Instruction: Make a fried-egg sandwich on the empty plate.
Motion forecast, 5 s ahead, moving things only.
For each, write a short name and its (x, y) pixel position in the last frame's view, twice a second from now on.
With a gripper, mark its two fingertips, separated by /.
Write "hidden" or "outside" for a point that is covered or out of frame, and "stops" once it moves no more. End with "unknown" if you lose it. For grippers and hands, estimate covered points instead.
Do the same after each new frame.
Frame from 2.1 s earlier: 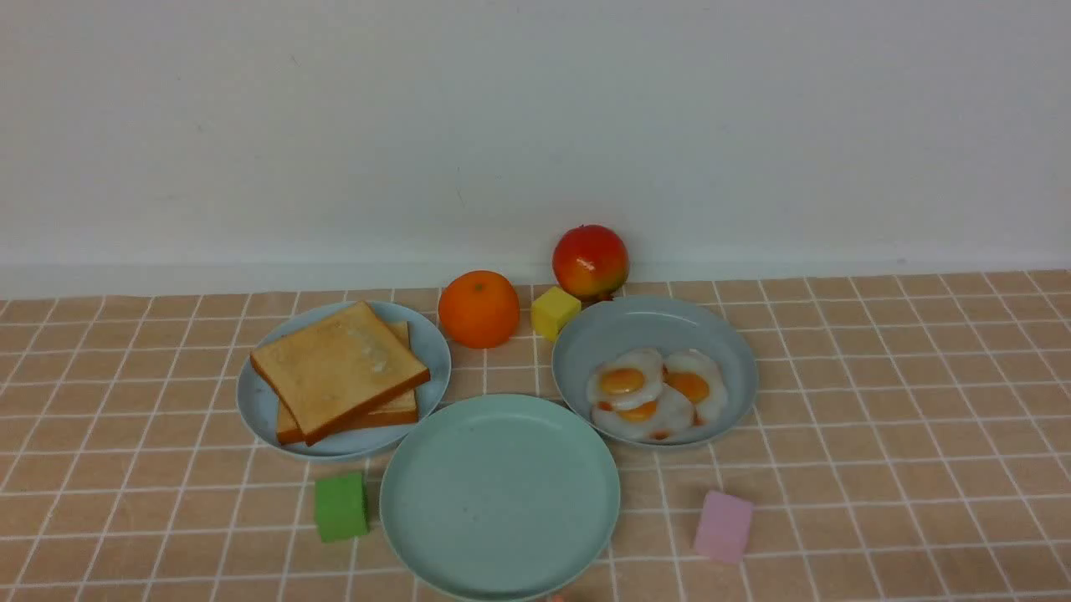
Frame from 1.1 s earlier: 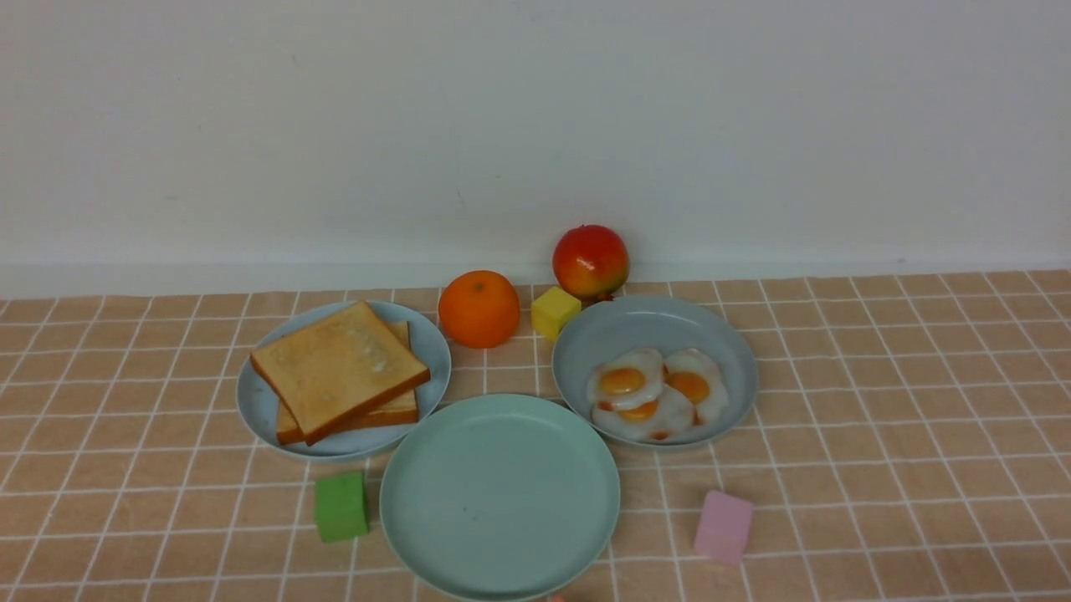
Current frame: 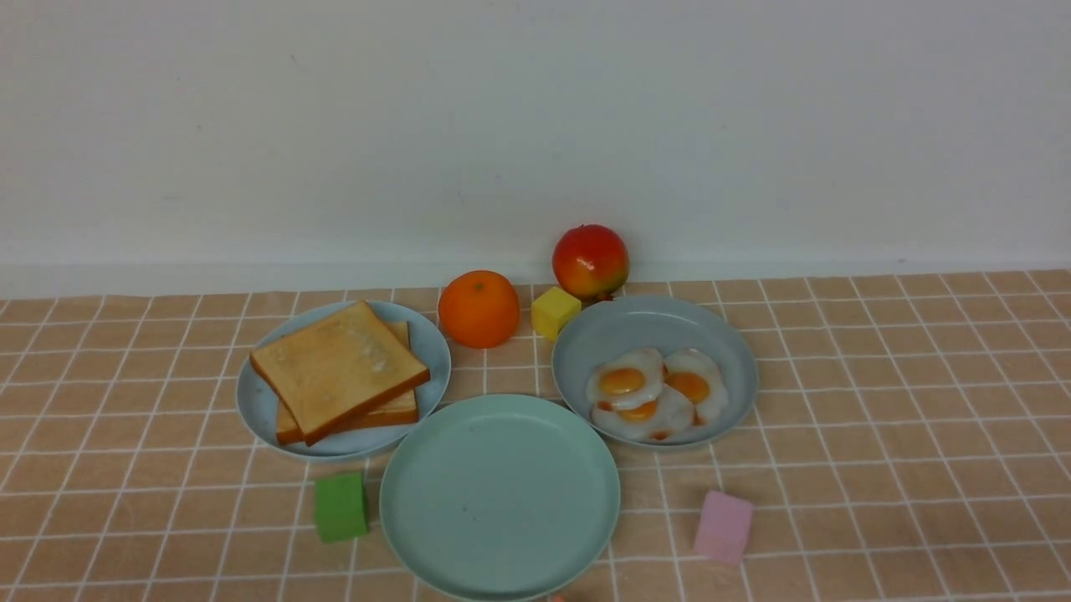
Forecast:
slice of toast: (338, 370) (338, 370) (338, 370) (338, 370) (338, 370) (344, 367) (345, 365) (405, 364) (469, 423) (492, 483) (492, 483)
robot's left gripper: outside outside outside (77, 382)/(108, 359) (226, 390)/(253, 371) (280, 407)/(305, 390) (295, 397)/(297, 396) (294, 295)/(295, 294) (420, 473)/(421, 473) (414, 481)/(447, 471) (399, 320)/(467, 311)
robot's right gripper: outside outside outside (997, 360)/(1038, 372) (884, 422)/(916, 430) (883, 448)/(915, 455) (885, 463)/(917, 470) (888, 474)/(921, 480) (889, 473)/(922, 478) (884, 431)/(922, 435) (793, 316)/(849, 310)

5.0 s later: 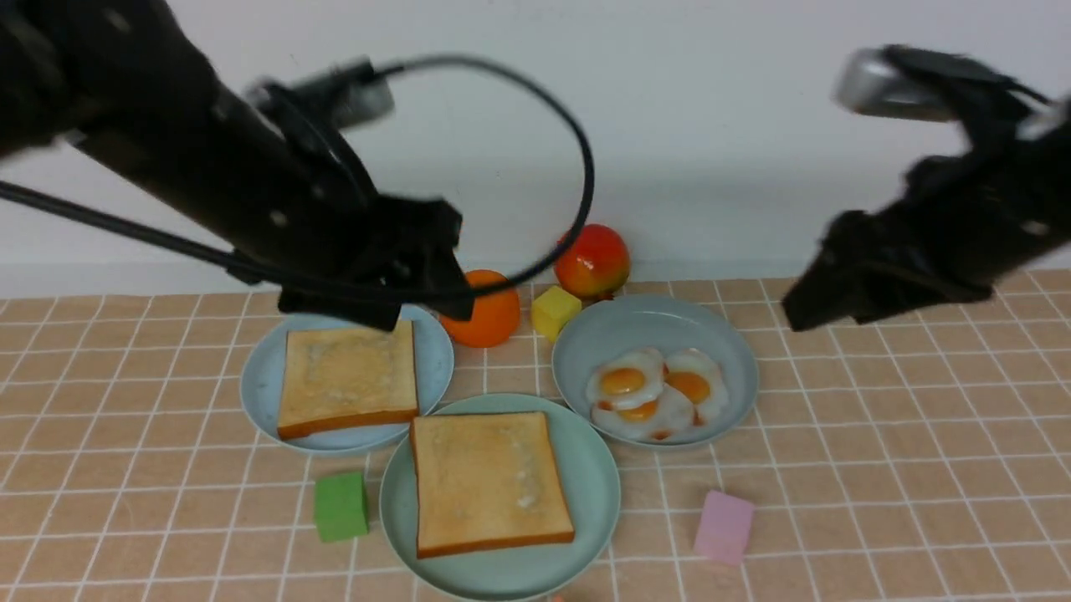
fried egg: (626, 378) (626, 378) (626, 378) (630, 374) (635, 368) (602, 394) (542, 440) (494, 477) stops
robot's left gripper: (399, 320)/(467, 311) (457, 504)/(460, 506) (454, 518)/(454, 518) (454, 516)/(454, 516) (451, 509)/(451, 509) (268, 446)/(269, 446) (220, 498)/(223, 498) (222, 487)/(227, 488) (242, 349)/(250, 349) (250, 348)/(261, 345) (263, 386)/(302, 374)
robot's right gripper: (793, 316)/(849, 310) (662, 327)/(712, 349) (639, 334)/(683, 357) (635, 355)/(668, 375) (647, 364)/(657, 370) (638, 323)/(649, 328) (493, 402)/(505, 404) (544, 438)/(587, 432) (655, 264)/(682, 258) (830, 461)/(831, 460) (905, 509)/(906, 507)

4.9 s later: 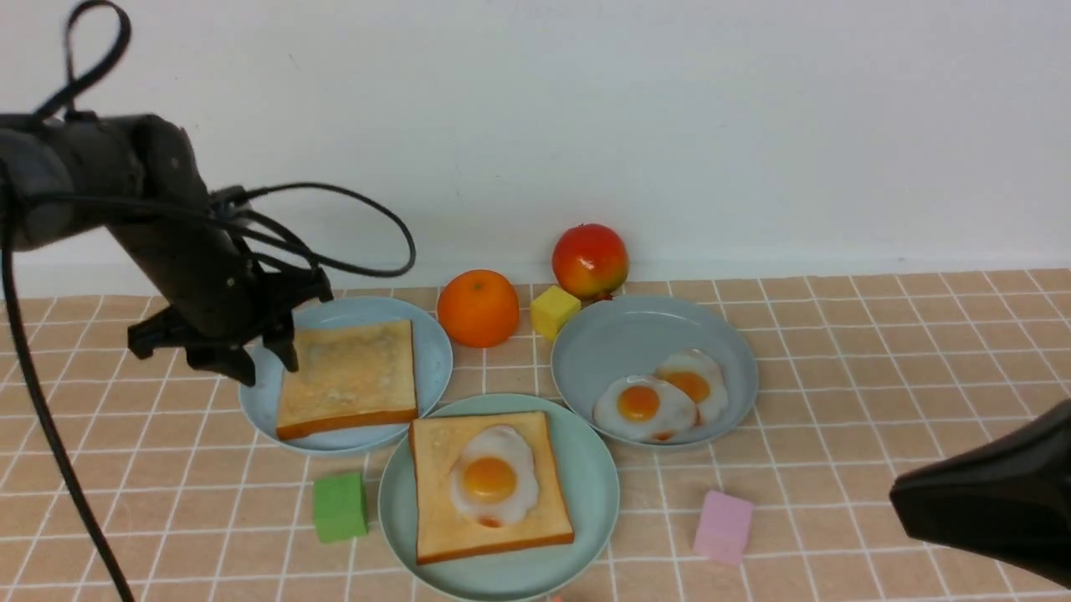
slice of toast: (348, 380) (350, 378) (447, 271) (466, 346) (485, 421) (497, 467) stops
robot's left gripper: (254, 373)/(292, 361) (293, 397)/(304, 394) (373, 300)/(381, 297) (431, 485)/(438, 482) (409, 496)/(454, 480) (417, 429)/(453, 424) outside outside outside outside outside
robot's right gripper: (903, 509)/(905, 507) (899, 529)/(901, 525) (900, 536)/(903, 531) (899, 534)/(903, 525) (897, 535)/(904, 522) (912, 526)/(924, 517) outside outside stops

